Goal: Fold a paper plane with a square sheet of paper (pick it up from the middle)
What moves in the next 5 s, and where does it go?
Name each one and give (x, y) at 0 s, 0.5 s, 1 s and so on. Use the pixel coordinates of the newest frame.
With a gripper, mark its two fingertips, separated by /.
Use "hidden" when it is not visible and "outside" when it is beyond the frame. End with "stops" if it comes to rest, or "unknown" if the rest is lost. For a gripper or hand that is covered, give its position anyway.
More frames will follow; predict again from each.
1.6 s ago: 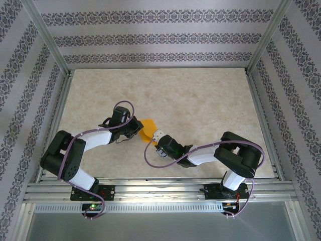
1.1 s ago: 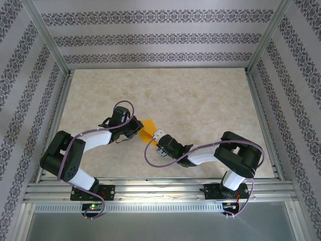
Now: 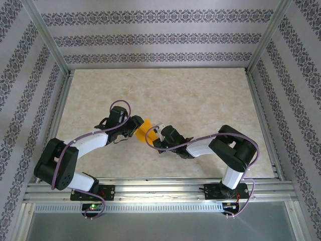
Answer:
robot's left gripper: (138, 128)/(143, 122) (136, 128)/(141, 122) (138, 129)/(141, 125) (141, 129)/(141, 129) (141, 127)/(141, 127) (141, 127)/(141, 127) (141, 127)/(141, 127) (141, 127)/(141, 127) (141, 127)/(141, 127) (136, 125)/(140, 121) (134, 125)/(137, 121)

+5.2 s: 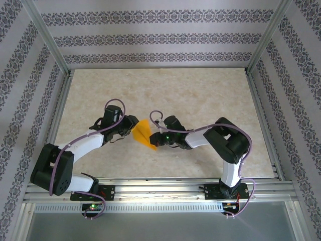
robot's left gripper: (135, 125)/(138, 122) (140, 127)/(141, 126) (143, 129)/(144, 127) (145, 129)/(146, 128) (145, 130)/(146, 129) (145, 129)/(146, 128) (146, 127)/(147, 126) (147, 127)/(148, 126) (149, 127)/(150, 126) (149, 127)/(150, 126) (146, 127)/(148, 125)

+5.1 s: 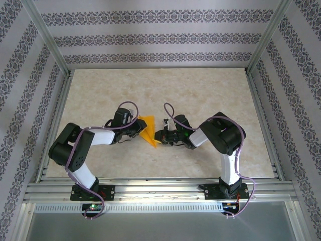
robot's left gripper: (145, 127)/(147, 126) (143, 133)/(143, 133) (142, 135)/(144, 134) (147, 127)/(148, 126) stops

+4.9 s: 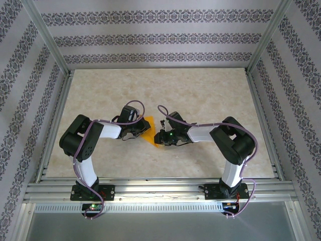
robot's right gripper: (155, 142)/(157, 142) (157, 143)/(159, 143) (156, 143)/(159, 143) (149, 136)/(149, 136) (150, 139)/(150, 139) (152, 141)/(152, 141) (151, 139)/(151, 139) (152, 141)/(152, 141) (153, 141)/(153, 141) (155, 144)/(156, 144) (161, 150)/(161, 150)

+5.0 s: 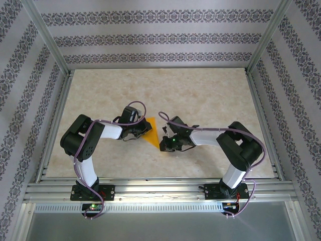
robot's left gripper: (151, 128)/(151, 128) (151, 128)/(151, 128) (151, 128)/(151, 128) (151, 127)/(151, 126) (151, 131)/(152, 131) (148, 128)/(149, 128) (138, 120)/(138, 120) (145, 116)/(145, 115) (150, 129)/(151, 129) stops
robot's right gripper: (160, 150)/(161, 150) (151, 137)/(151, 137) (152, 137)/(152, 137) (154, 138)/(154, 138) (155, 139)/(155, 139) (155, 138)/(155, 138) (155, 139)/(155, 139) (155, 140)/(155, 140) (156, 140)/(156, 140) (151, 138)/(151, 138) (158, 146)/(160, 147)

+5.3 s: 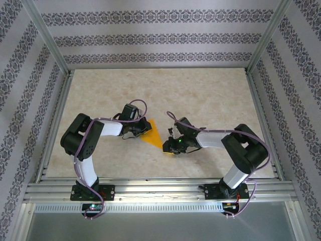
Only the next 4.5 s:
robot's right gripper: (163, 151)/(165, 152) (162, 146)/(166, 148) (163, 146)/(166, 148) (162, 146)/(165, 148) (163, 146)/(167, 149) (162, 146)/(165, 148) (162, 144)/(166, 147) (163, 145)/(166, 148) (162, 142)/(165, 145) (159, 139)/(162, 141)

